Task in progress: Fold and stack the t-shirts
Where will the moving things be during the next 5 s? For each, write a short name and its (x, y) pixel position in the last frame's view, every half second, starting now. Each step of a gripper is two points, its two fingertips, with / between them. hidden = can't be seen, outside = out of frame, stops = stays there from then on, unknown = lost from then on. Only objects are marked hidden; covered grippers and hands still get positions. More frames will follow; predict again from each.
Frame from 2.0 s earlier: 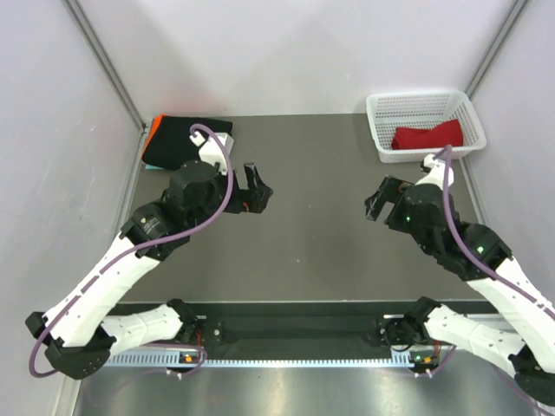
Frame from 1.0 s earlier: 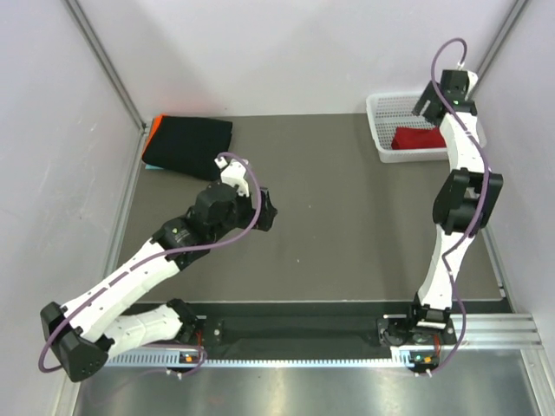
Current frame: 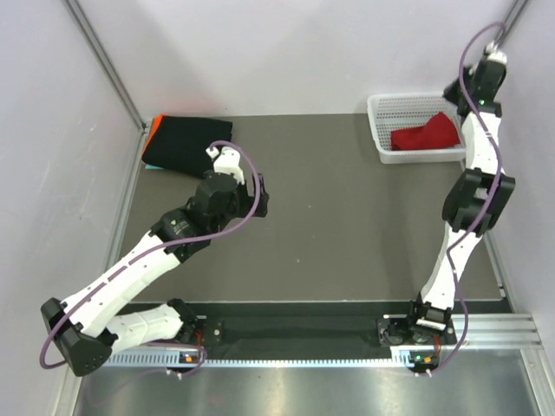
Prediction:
red t-shirt: (427, 134) (427, 134) (427, 135) (425, 130) (422, 125) (419, 126) (390, 170) (328, 233) (328, 233) (333, 228) (325, 226)
robot's left gripper: (238, 193)/(267, 195) (255, 202)/(282, 205) (256, 194)/(283, 197) (252, 195)/(280, 198) (252, 195)/(279, 197) (253, 190)/(279, 191) (248, 195)/(272, 193) (260, 247)/(277, 244) (290, 252)/(306, 248) (310, 238)/(310, 238) (300, 205)/(300, 205)
robot's right gripper: (444, 89)/(444, 89) (499, 24)/(511, 30) (425, 127)/(444, 137) (422, 126)/(439, 136) (432, 128)/(432, 128) (458, 52)/(458, 52) (403, 137)/(403, 137) (345, 202)/(361, 205) (356, 256)/(369, 262) (364, 246)/(364, 246) (401, 162)/(401, 162)

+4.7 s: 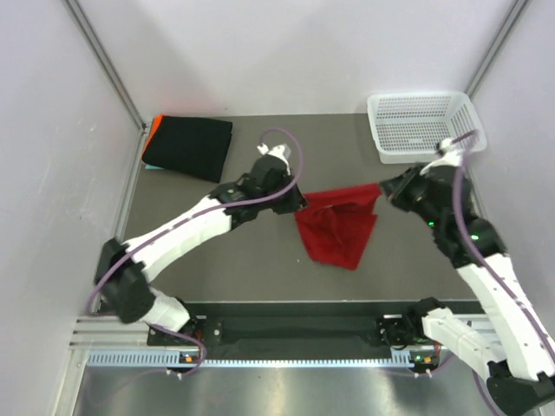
red t-shirt: (337, 224) (315, 227) (300, 232) (300, 234) (300, 234) (300, 230) (300, 220) (303, 205) (320, 175) (317, 206) (308, 214)
robot's left gripper: (307, 204)/(307, 204) (277, 213)/(277, 213) (234, 199)/(240, 195) (300, 231)/(312, 233) (307, 243)/(314, 245) (309, 236)/(309, 236) (288, 190)/(288, 190) (239, 106)/(239, 106) (212, 142)/(212, 142) (202, 166)/(202, 166) (180, 150)/(180, 150)
robot's right gripper: (384, 183)/(384, 183) (362, 167)/(362, 167) (305, 165)/(311, 166) (349, 210)/(359, 213) (364, 223)/(374, 227) (360, 232)/(369, 236) (347, 259)/(360, 265) (357, 178)/(357, 178) (377, 177)/(377, 177) (337, 187)/(337, 187) (325, 193)/(337, 195)

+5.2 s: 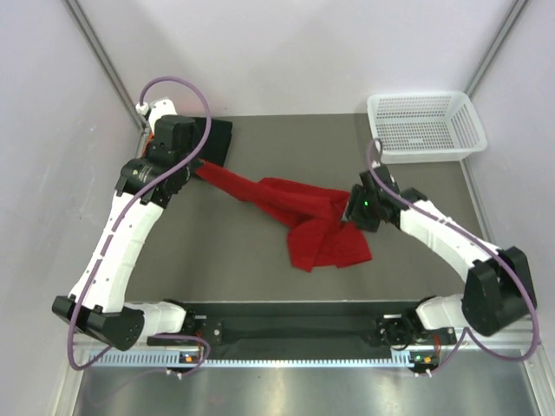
red t-shirt: (304, 214) (302, 216) (303, 217) (316, 218) (315, 217) (306, 210) (295, 198) (303, 209) stops
robot's left gripper: (186, 157)/(186, 157) (200, 166)/(200, 166) (200, 166)/(200, 166) (214, 176)/(214, 176) (220, 176)/(220, 176) (215, 178)/(215, 178) (178, 149)/(178, 149) (198, 189)/(198, 189) (200, 185)/(200, 185) (208, 184)/(208, 184) (209, 180)/(209, 180)
robot's right gripper: (343, 220)/(356, 225) (352, 249)/(364, 257) (377, 240)/(377, 240) (384, 209)/(396, 217) (337, 260)/(349, 267) (342, 265)/(342, 265) (398, 225)/(398, 225) (396, 224)/(396, 224) (391, 195)/(399, 201) (392, 226)/(399, 235) (391, 224)/(396, 231)

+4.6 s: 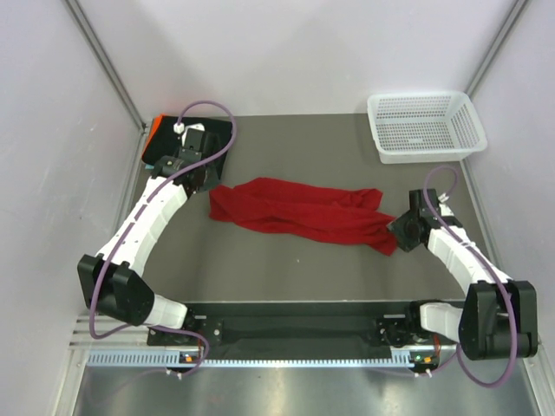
robot's left gripper: (208, 184)/(208, 184) (209, 176)/(209, 176) (210, 170)/(210, 170) (204, 165)/(204, 165) (186, 175)/(186, 175) (200, 185)/(200, 185) (210, 183)/(210, 183) stops
robot's right gripper: (391, 232)/(398, 241) (391, 219)/(397, 225) (388, 208)/(395, 214) (389, 206)/(389, 207) (388, 215)/(388, 215) (384, 198)/(389, 202) (387, 205)/(392, 211) (381, 222)/(384, 228) (381, 221)/(386, 229) (381, 219)/(384, 226) (381, 219)/(383, 224)

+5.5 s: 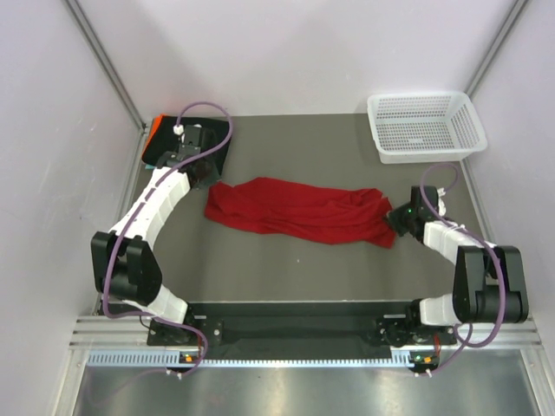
red t-shirt: (302, 211) (321, 192) (279, 171) (282, 217) (280, 196) (242, 144) (276, 222) (284, 237) (285, 224) (286, 207) (285, 201)
robot's left gripper: (212, 182)/(212, 182) (200, 117)/(200, 117) (140, 105)/(140, 105) (130, 122)/(130, 122) (162, 78)/(162, 78) (35, 84)/(35, 84) (50, 81)/(50, 81) (193, 115)/(193, 115) (208, 113)/(208, 113) (207, 99)/(207, 99) (112, 46)/(112, 46)
robot's right gripper: (385, 218)/(385, 218) (412, 161)/(412, 161) (457, 136)/(457, 136) (472, 165)/(472, 165) (415, 107)/(415, 107) (461, 131)/(461, 131) (498, 166)/(498, 166) (399, 178)/(399, 178) (372, 142)/(372, 142) (377, 137)/(377, 137) (454, 102)/(454, 102)

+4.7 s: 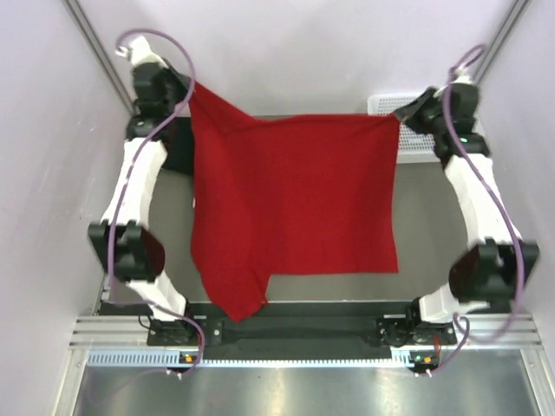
red t-shirt: (286, 199) (283, 203) (287, 207) (295, 212) (299, 218) (300, 221) (302, 227) (302, 229) stops
robot's left gripper: (184, 77)/(184, 77) (46, 80)/(46, 80) (52, 75)/(52, 75) (193, 99)/(193, 99) (213, 122)/(213, 122) (209, 136)/(209, 136) (217, 185)/(217, 185) (212, 188)/(212, 188) (207, 180)/(207, 180) (214, 214)/(214, 214) (218, 228)/(218, 228)
robot's right gripper: (397, 111)/(397, 111) (509, 146)/(509, 146) (523, 161)/(523, 161) (406, 149)/(406, 149) (383, 145)/(383, 145) (391, 148)/(391, 148) (395, 154)/(395, 154) (393, 157)/(393, 157) (394, 159)/(394, 159) (397, 184)/(397, 184) (399, 189)/(399, 189)

